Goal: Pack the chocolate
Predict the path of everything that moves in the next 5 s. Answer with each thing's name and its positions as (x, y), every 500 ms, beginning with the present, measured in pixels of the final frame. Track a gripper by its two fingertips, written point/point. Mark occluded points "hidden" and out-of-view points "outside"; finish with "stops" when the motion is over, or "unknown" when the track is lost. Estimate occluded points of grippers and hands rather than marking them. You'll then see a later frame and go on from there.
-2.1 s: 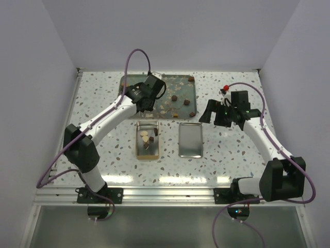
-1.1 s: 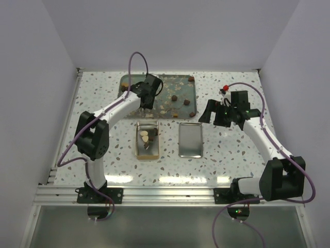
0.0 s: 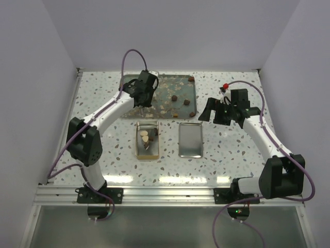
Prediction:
metal tongs: (145, 100) (141, 107) (140, 129) (135, 126) (133, 108) (133, 96) (135, 97) (136, 99) (135, 99) (136, 98) (133, 98)
white chocolate piece: hidden (154, 103) (154, 129) (149, 139) stops
robot's left gripper: (144, 102)/(147, 103) (137, 109)/(141, 110) (136, 130)/(140, 132) (129, 132)/(135, 135) (127, 106)/(133, 109) (127, 95)/(133, 97) (133, 100)/(139, 102) (134, 102)/(140, 104) (132, 102)/(138, 104) (134, 100)/(139, 102) (132, 102)/(136, 103)

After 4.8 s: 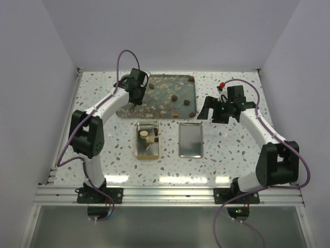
metal tongs: (136, 99) (130, 98) (134, 119) (132, 127) (131, 129) (134, 110) (139, 91) (131, 91) (132, 90) (133, 92) (133, 94)
white chocolate piece: hidden (139, 91) (149, 114) (149, 127) (149, 135) stops
robot's left gripper: (134, 101)/(138, 102) (128, 99)/(132, 100) (131, 119)/(135, 120) (124, 131)/(128, 133) (124, 132)/(130, 135) (133, 110)/(140, 112) (137, 94)/(144, 95) (126, 94)/(132, 95) (128, 93)/(134, 93) (129, 94)/(136, 95) (130, 95)/(136, 96)
robot's right gripper: (198, 118)/(212, 121) (198, 117)/(212, 120) (199, 116)/(213, 119) (199, 118)/(214, 120) (199, 118)/(214, 121) (198, 117)/(212, 119) (195, 112)/(209, 116) (193, 113)/(206, 117) stops

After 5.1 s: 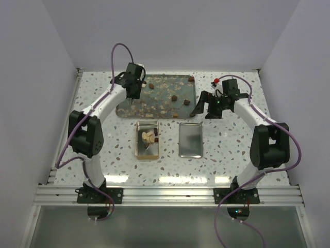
metal tongs: (133, 94) (133, 94) (132, 96) (129, 116) (128, 124) (128, 127) (128, 127) (128, 127) (127, 125) (113, 111) (99, 114)
robot's left gripper: (130, 94)/(135, 96) (130, 95)/(134, 96) (130, 96)/(133, 97) (128, 105)/(131, 107) (126, 108)/(129, 109) (116, 132)/(129, 132) (116, 130)/(127, 129) (122, 132)/(126, 131) (122, 129)/(123, 129) (110, 114)/(110, 114) (92, 122)/(92, 121)

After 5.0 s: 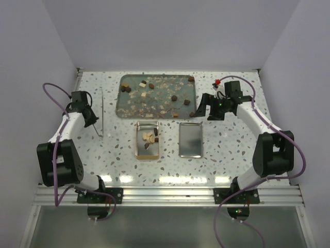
metal tongs: (97, 115) (101, 123) stops
yellow bear-print tin lid with silver underside: (191, 140) (191, 140) (191, 140) (191, 140) (191, 140) (191, 140) (191, 140) (191, 142) (186, 127) (179, 117) (174, 116)
robot's left gripper: (92, 123)/(92, 122) (96, 130)/(96, 130) (88, 133)/(103, 126) (80, 105)/(97, 98) (96, 101)/(114, 98) (104, 111)/(121, 109) (102, 113)/(119, 111) (102, 114)/(119, 112) (127, 108)/(141, 109) (154, 112)/(167, 113) (162, 116)/(175, 118)
robot's right gripper: (195, 116)/(207, 119) (195, 116)/(207, 119) (195, 116)/(208, 119) (199, 115)/(213, 116) (201, 131)/(210, 132) (201, 136)/(207, 136) (200, 137)/(203, 137) (201, 137)/(201, 137) (197, 118)/(197, 118) (190, 113)/(190, 113) (184, 111)/(184, 111)

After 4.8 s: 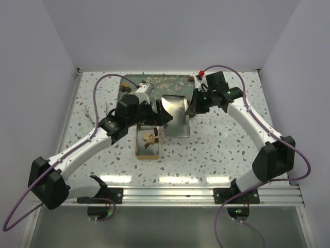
yellow bear-print tin lid with silver underside: (175, 116) (172, 115) (161, 112) (165, 114) (166, 115) (166, 113) (167, 113) (167, 114) (165, 110) (164, 103) (167, 104)
robot's left gripper: (159, 115)/(172, 117) (170, 116)/(171, 116) (157, 113)/(159, 114) (148, 104)/(149, 105) (161, 111)/(161, 113) (162, 108)/(163, 110) (165, 109)/(166, 110) (165, 109)/(166, 112) (157, 105)/(164, 117) (140, 108)/(155, 124) (136, 117)/(154, 124)
robot's right gripper: (187, 113)/(187, 113) (182, 111)/(183, 112) (181, 103)/(194, 103) (182, 78)/(192, 83) (180, 88)/(187, 97) (182, 101)/(189, 110) (178, 105)/(181, 113) (177, 111)/(178, 113) (176, 111)/(177, 113) (174, 100)/(174, 101) (176, 108)/(176, 110)

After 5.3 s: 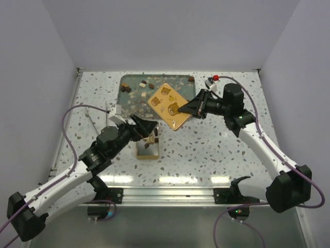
yellow bear-print tin lid with silver underside: (170, 106) (164, 116) (159, 119) (157, 128) (157, 139) (158, 142) (160, 138) (163, 135) (165, 137) (164, 139) (163, 140)
robot's left gripper: (145, 125)/(156, 122) (153, 126)/(158, 118) (152, 130)/(160, 121) (148, 136)/(159, 128) (152, 132)/(165, 126) (146, 126)/(160, 121) (133, 131)/(147, 125) (130, 144)/(144, 139) (135, 148)/(148, 143) (137, 148)/(149, 144) (139, 148)/(151, 144)
robot's right gripper: (179, 109)/(179, 111) (172, 118)/(173, 119) (167, 124)/(168, 124) (165, 133)/(166, 133) (164, 144)/(166, 145) (165, 145)/(166, 145) (167, 141)/(168, 142) (170, 138)/(171, 139) (171, 141)/(172, 142) (171, 144)/(173, 146) (171, 145)/(174, 148)

